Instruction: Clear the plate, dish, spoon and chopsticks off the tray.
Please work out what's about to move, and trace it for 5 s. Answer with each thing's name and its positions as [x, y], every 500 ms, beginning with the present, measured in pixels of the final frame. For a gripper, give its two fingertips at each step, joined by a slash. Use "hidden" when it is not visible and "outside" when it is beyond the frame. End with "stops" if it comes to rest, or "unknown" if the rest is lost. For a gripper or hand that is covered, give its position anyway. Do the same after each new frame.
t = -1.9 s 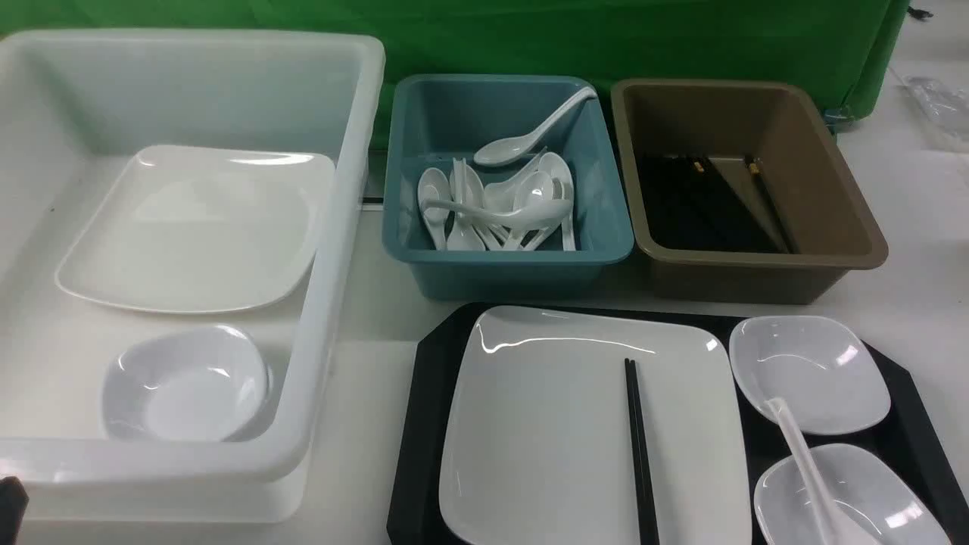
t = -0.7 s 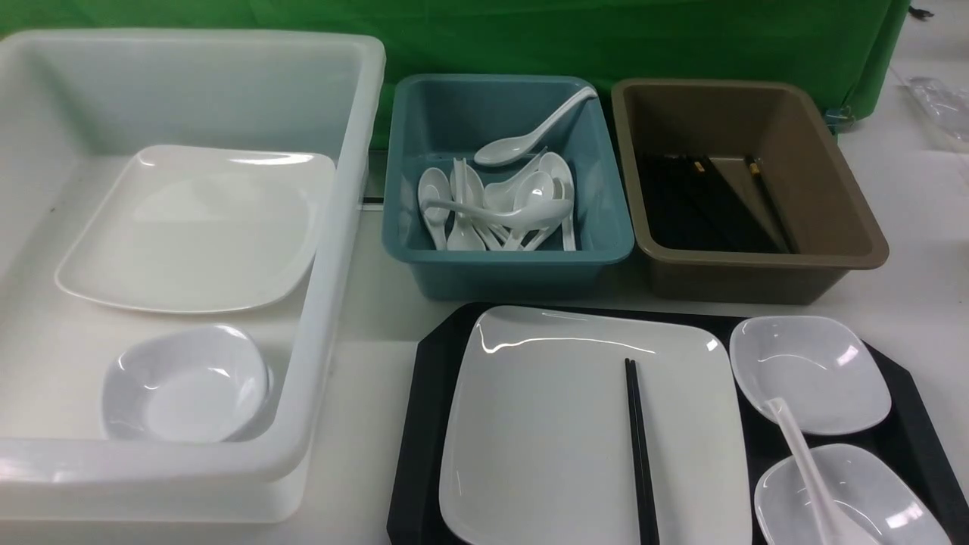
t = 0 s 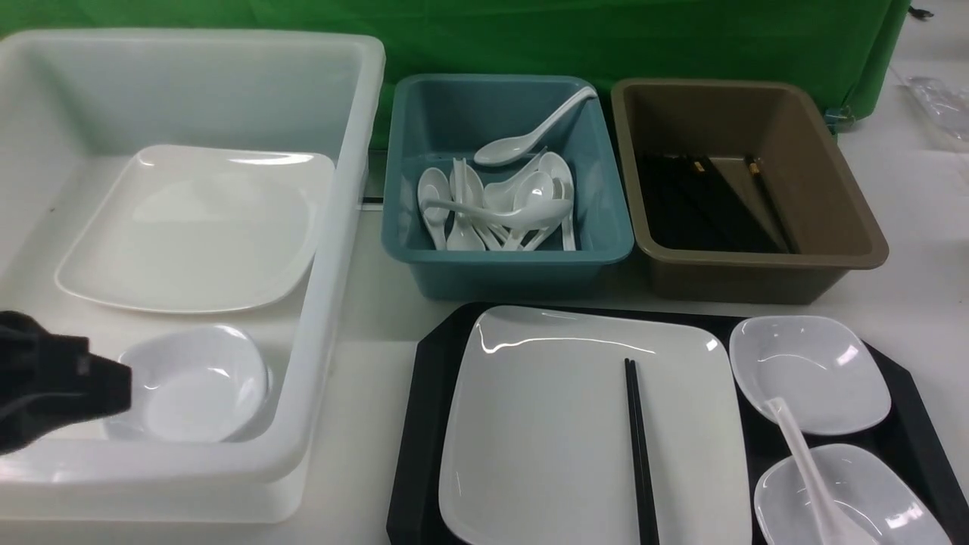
black chopsticks: [642, 462] [642, 462] [642, 462] [645, 475] [704, 360] [778, 100] [730, 206] stops
white soup spoon: [819, 486] [819, 486] [819, 486] [819, 486] [819, 486] [819, 486] [819, 486] [819, 486] [819, 486] [821, 485] [705, 235]
robot's left gripper: [117, 395]/[117, 395] [119, 441]/[120, 441] [108, 439]/[108, 439] [109, 432]/[110, 432] [112, 426]/[113, 426] [142, 387]/[144, 387] [142, 389]/[143, 390] [144, 384]/[145, 384] [148, 371]/[149, 371] stops
robot's right gripper: outside [755, 494]/[789, 481] [627, 511]/[695, 491] [638, 511]/[655, 507] [694, 348]/[713, 345] [753, 115]/[769, 115] [712, 165]/[756, 166] [821, 301]/[829, 300] [734, 422]/[792, 401] [758, 414]/[775, 408] [694, 148]/[712, 145]

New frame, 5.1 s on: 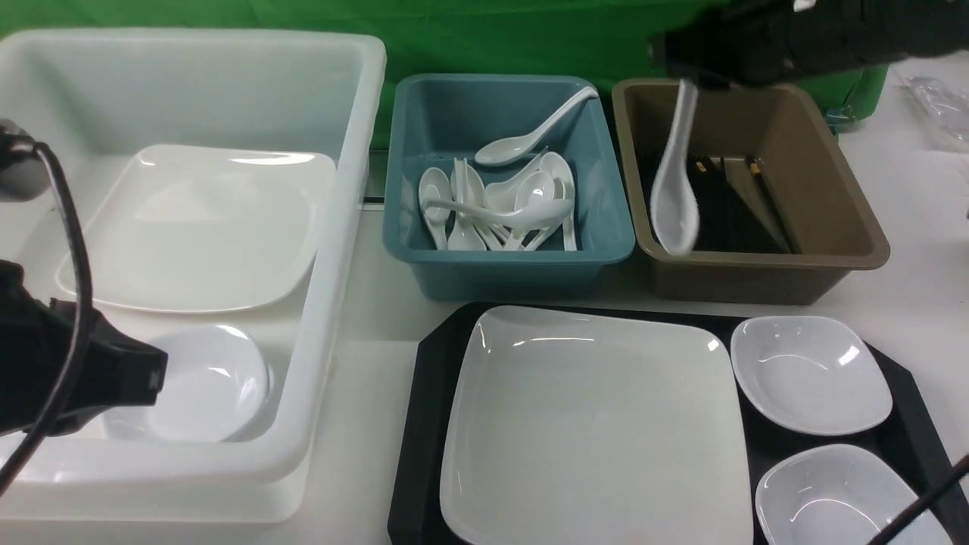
white soup spoon: [675, 173] [557, 133] [559, 209] stops
small white dish: [851, 510] [851, 510] [851, 510] [851, 510] [851, 510] [865, 492] [725, 233] [459, 217] [171, 276] [181, 349] [183, 379]
robot's left gripper: [148, 370]/[149, 370] [150, 362]/[151, 362] [153, 363]/[154, 363] [156, 379]/[158, 379] [152, 381]/[153, 381] [106, 398]/[108, 398] outside outside outside outside outside
robot's right gripper: [666, 58]/[685, 56] [579, 31]/[598, 35] [644, 116]/[679, 110] [814, 416]/[838, 404] outside outside [749, 283]/[757, 277] [280, 175]/[287, 169] [146, 325]/[152, 317] [162, 374]/[177, 354] [158, 326]/[195, 282]

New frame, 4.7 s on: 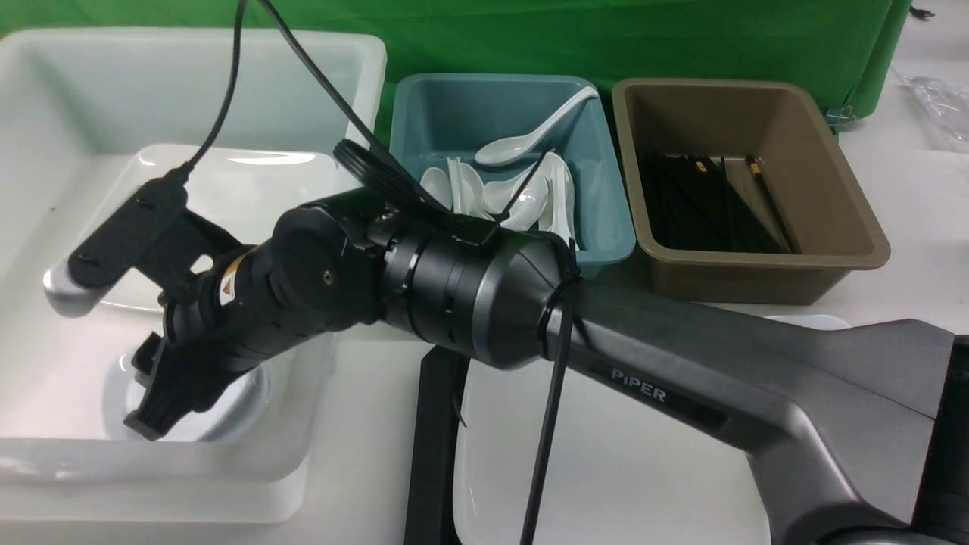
small white dish: [815, 374] [815, 374] [815, 374] [818, 374] [833, 377] [748, 221] [288, 139] [176, 360] [175, 370] stops
robot's left gripper: outside outside [193, 370]/[195, 371] [185, 377]/[188, 377] [184, 380]/[187, 380] [95, 375]/[98, 375] outside outside outside [184, 357]/[187, 357] [387, 500]/[389, 501]
robot's right gripper: [152, 379]/[181, 342] [359, 175]/[366, 167] [843, 327]/[866, 312] [791, 452]/[838, 403] [790, 424]/[800, 413] [720, 255]/[728, 249] [260, 215]/[267, 207] [178, 363]/[184, 355] [149, 376]/[196, 311] [698, 122]/[700, 120] [802, 500]/[846, 495]

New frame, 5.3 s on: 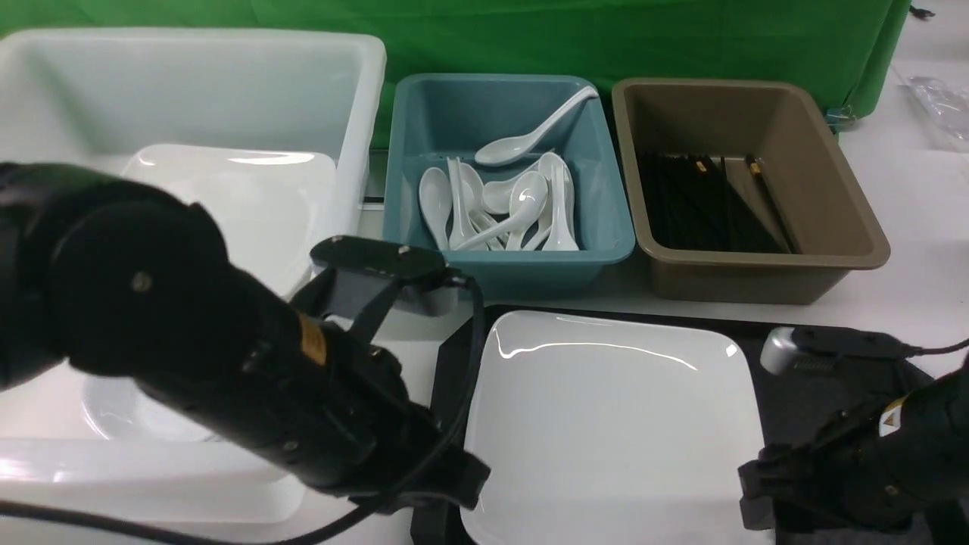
white square plate: [616, 439] [609, 451] [662, 461] [716, 470] [745, 475] [763, 480] [727, 452] [674, 416] [627, 388] [565, 333] [399, 232]
robot's left gripper: [432, 485]/[435, 486] [441, 459]/[443, 460] [475, 428]/[477, 429] [577, 380]/[584, 382] [567, 393]/[632, 413] [613, 408]/[622, 411] [607, 361]/[611, 362] [582, 281]/[584, 281] [551, 240]/[554, 241] [528, 176]/[531, 177] [456, 54]/[459, 55]
robot's right gripper: [750, 510]/[811, 511] [763, 523]/[781, 524] [916, 540]/[948, 543] [936, 523]/outside outside outside outside outside stops

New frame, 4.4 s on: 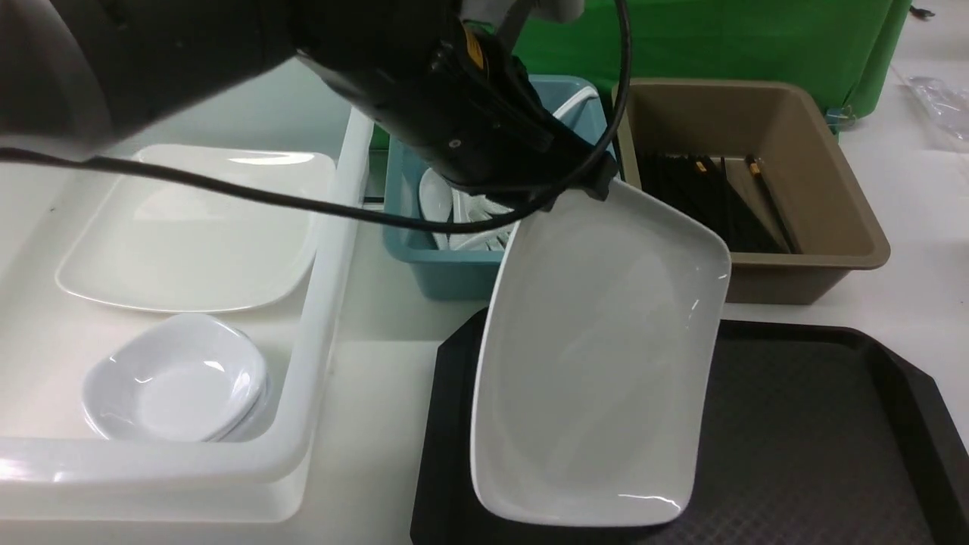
white square plate: [598, 353] [432, 252] [266, 152] [100, 51] [123, 126] [167, 173] [203, 205] [213, 215] stops
robot's left gripper: [539, 186]/[541, 187] [488, 83]/[491, 84] outside outside outside [47, 161]/[50, 159] [28, 237]/[61, 222] [65, 191]/[94, 182] [242, 95]/[242, 95] [130, 413]/[131, 413] [82, 401]/[83, 402]

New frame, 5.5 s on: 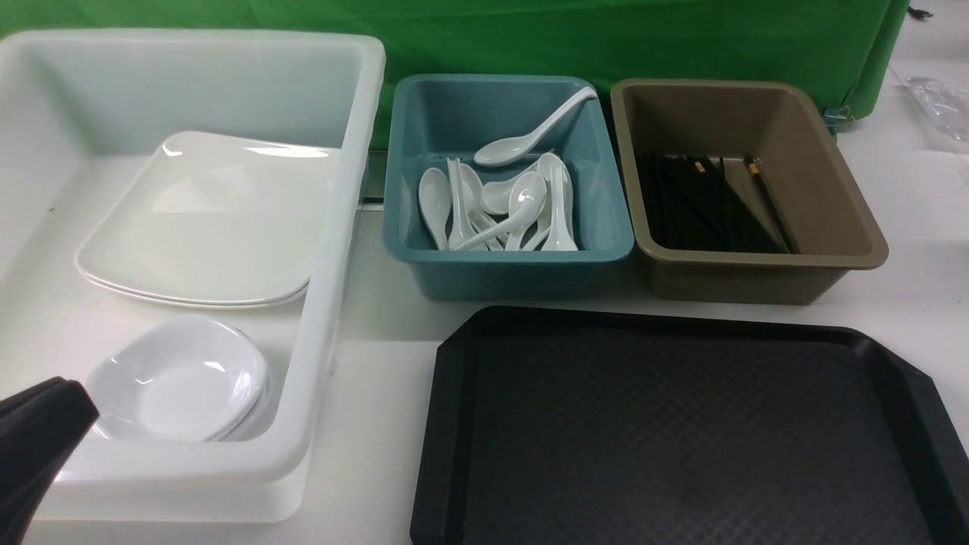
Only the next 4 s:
robot's left gripper: [79, 401]/[81, 402] [11, 453]/[13, 453] [28, 493]/[30, 494] stops

